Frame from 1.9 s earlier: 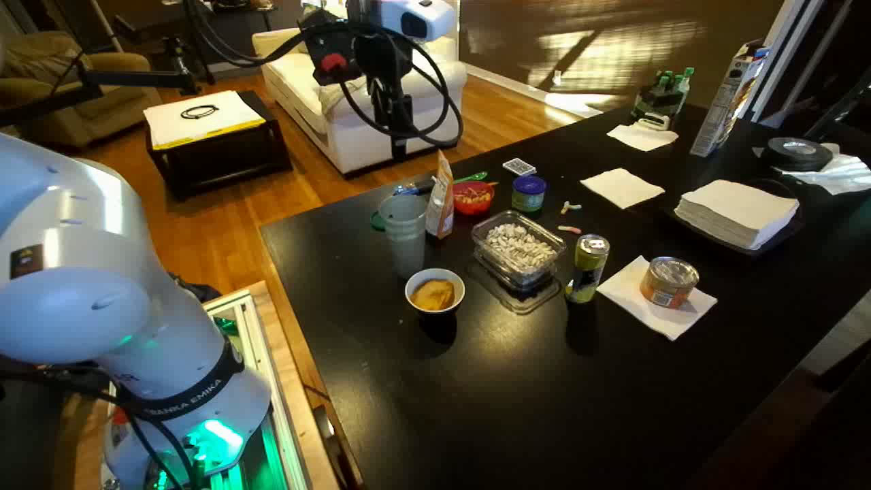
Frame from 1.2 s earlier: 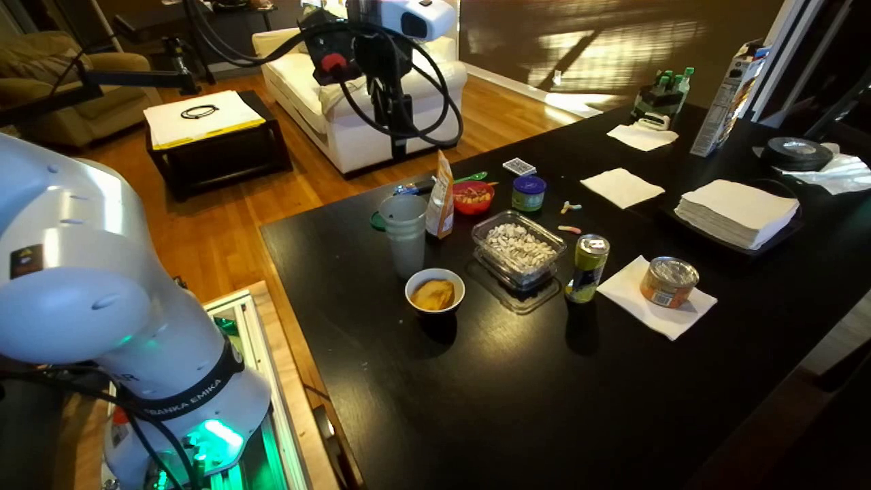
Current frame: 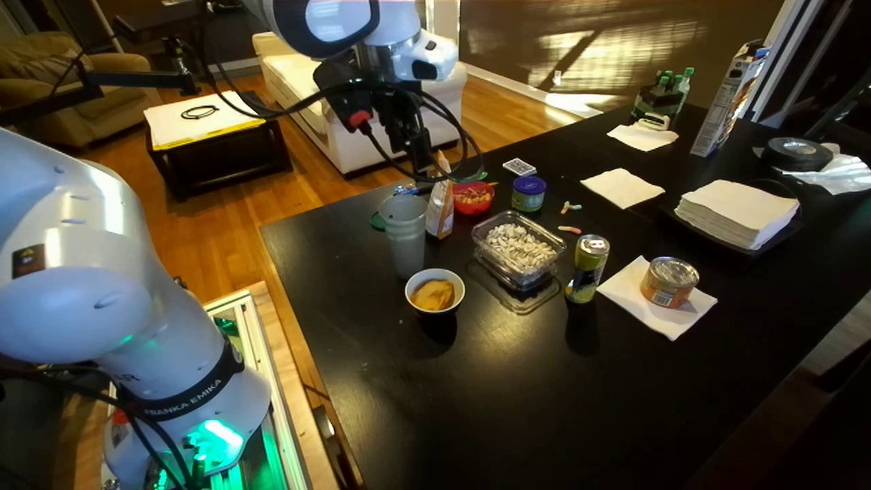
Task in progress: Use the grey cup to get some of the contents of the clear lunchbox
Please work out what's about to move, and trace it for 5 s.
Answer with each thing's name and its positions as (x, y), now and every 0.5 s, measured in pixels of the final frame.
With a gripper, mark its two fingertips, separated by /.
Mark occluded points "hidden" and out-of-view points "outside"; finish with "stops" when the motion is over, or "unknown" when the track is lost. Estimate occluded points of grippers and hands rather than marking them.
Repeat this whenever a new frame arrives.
grey plastic cup: (404, 234) (404, 234) (404, 234) (404, 234) (404, 234) (417, 234) (438, 241) (459, 255) (480, 269) (498, 281) (513, 287)
gripper: (421, 179)/(400, 153) (414, 198)/(380, 183) (415, 199)/(378, 189) (427, 211)/(390, 198) (441, 221)/(414, 211) (442, 228)/(435, 225) (458, 223)/(456, 222) (474, 228)/(472, 227) (494, 247)/(492, 245) (514, 268)/(512, 266) (528, 284)/(522, 275)

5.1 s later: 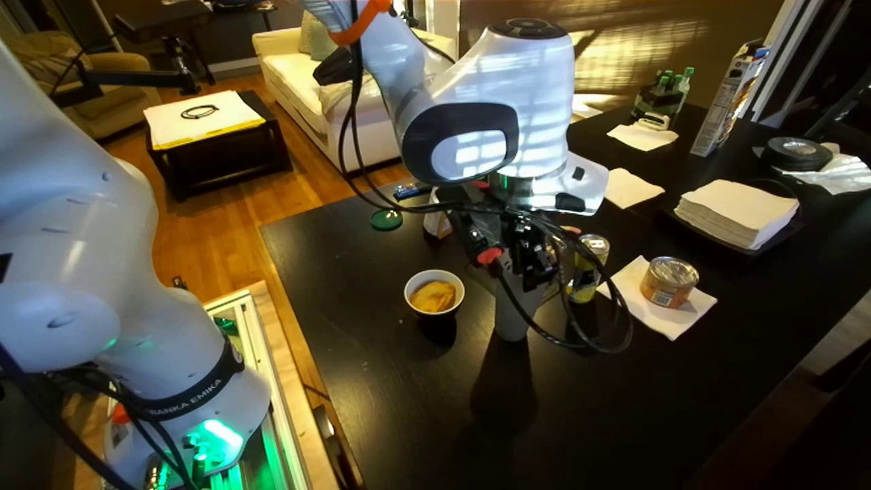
grey plastic cup: (517, 289) (517, 289) (517, 289) (517, 289) (517, 289) (517, 289) (517, 289) (518, 289) (523, 289) (531, 288) (540, 283)
gripper: (530, 289)/(520, 274) (556, 293)/(532, 261) (521, 262)/(494, 237) (479, 246)/(451, 225) (471, 252)/(443, 230) (461, 290)/(443, 257) (470, 304)/(456, 267) (483, 313)/(469, 275) (497, 313)/(483, 276) (510, 322)/(497, 285) (514, 332)/(502, 294)

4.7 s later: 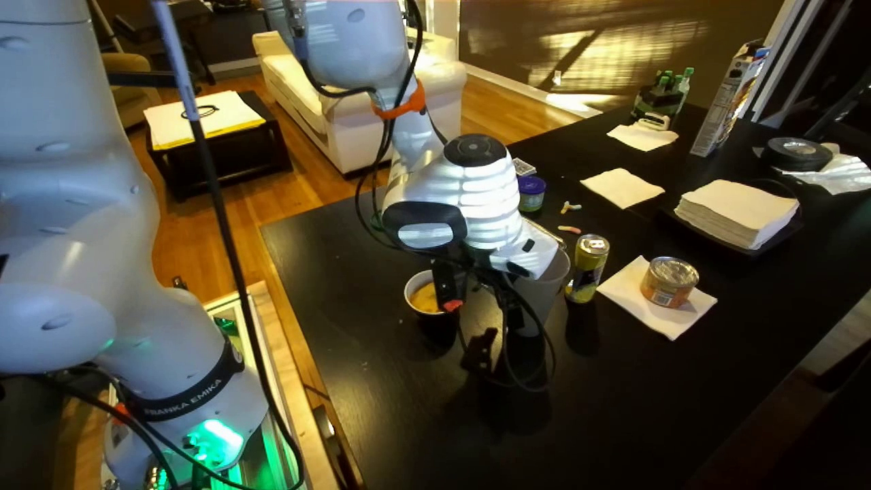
grey plastic cup: (535, 287) (543, 281) (551, 276) (564, 273) stops
gripper: (513, 325)/(500, 288) (517, 332)/(504, 294) (529, 333)/(516, 295) (542, 326)/(526, 287) (540, 298)/(520, 263) (546, 310)/(525, 273) (548, 313)/(526, 276) (555, 319)/(532, 282) (557, 316)/(534, 280) stops

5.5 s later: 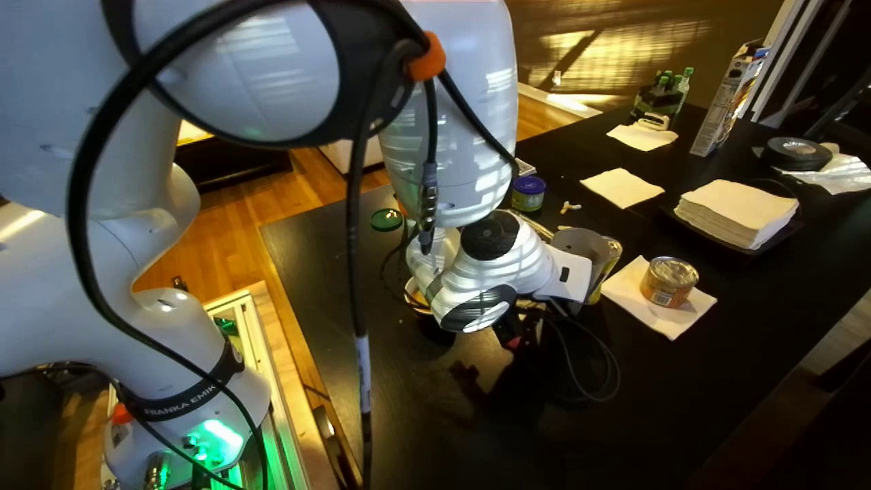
grey plastic cup: (574, 272) (579, 272) (582, 271) (581, 271) (585, 274) (588, 274) (590, 274) (592, 276) (592, 277) (577, 274) (553, 267)
gripper: (567, 314)/(543, 278) (571, 315)/(547, 279) (570, 314)/(553, 287) (574, 320)/(550, 284) (584, 319)/(558, 283) (585, 313)/(558, 278) (585, 314)/(558, 280) (586, 312)/(564, 285) (587, 318)/(565, 290) (571, 319)/(548, 291) (548, 307)/(521, 285)

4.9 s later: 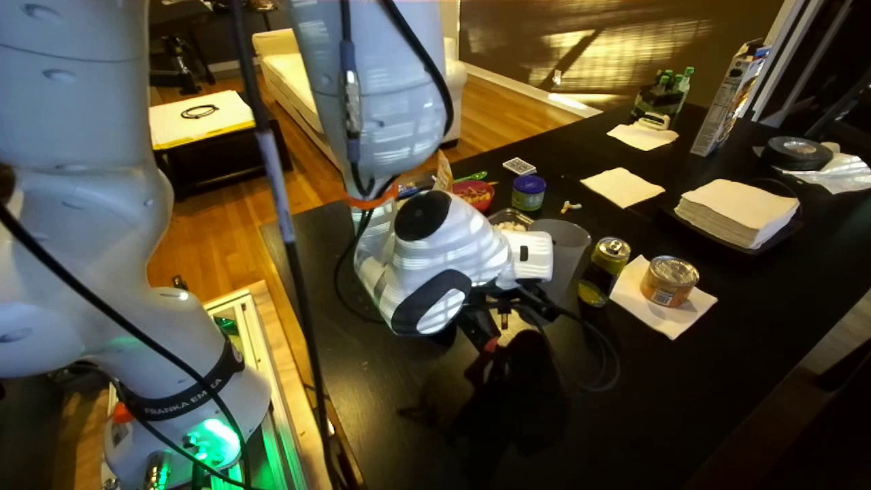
grey plastic cup: (554, 268) (548, 258) (548, 255) (551, 260) (543, 256) (534, 250) (525, 245) (522, 254) (519, 254) (523, 246) (530, 243)
gripper: (551, 309)/(525, 286) (552, 293)/(519, 279) (574, 286)/(533, 284) (574, 287)/(534, 287) (564, 271)/(526, 277) (552, 257)/(515, 267) (549, 242)/(513, 257) (548, 251)/(513, 267) (536, 246)/(503, 263) (546, 237)/(513, 254) (551, 240)/(517, 257)

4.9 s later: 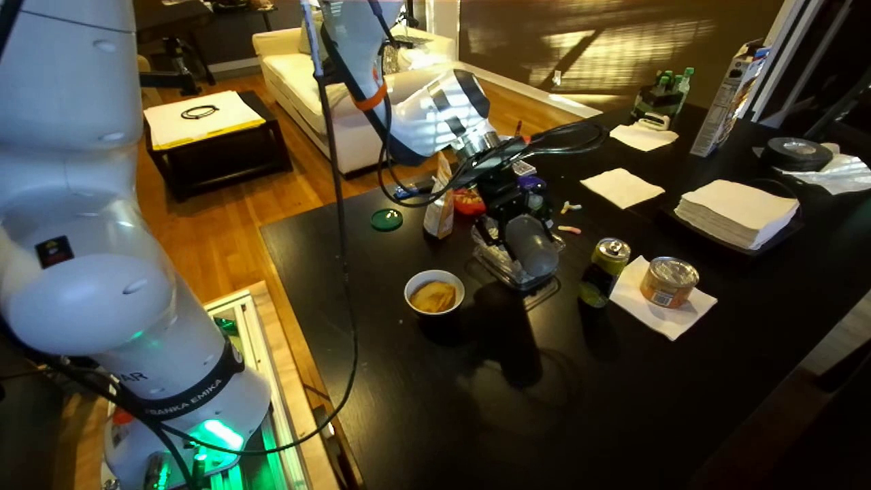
grey plastic cup: (529, 245) (531, 228) (536, 218) (539, 215) (538, 229) (544, 259) (546, 263) stops
gripper: (552, 240)/(518, 258) (551, 224)/(519, 243) (557, 214)/(525, 233) (559, 211)/(527, 228) (560, 229)/(525, 244) (567, 263)/(528, 274) stops

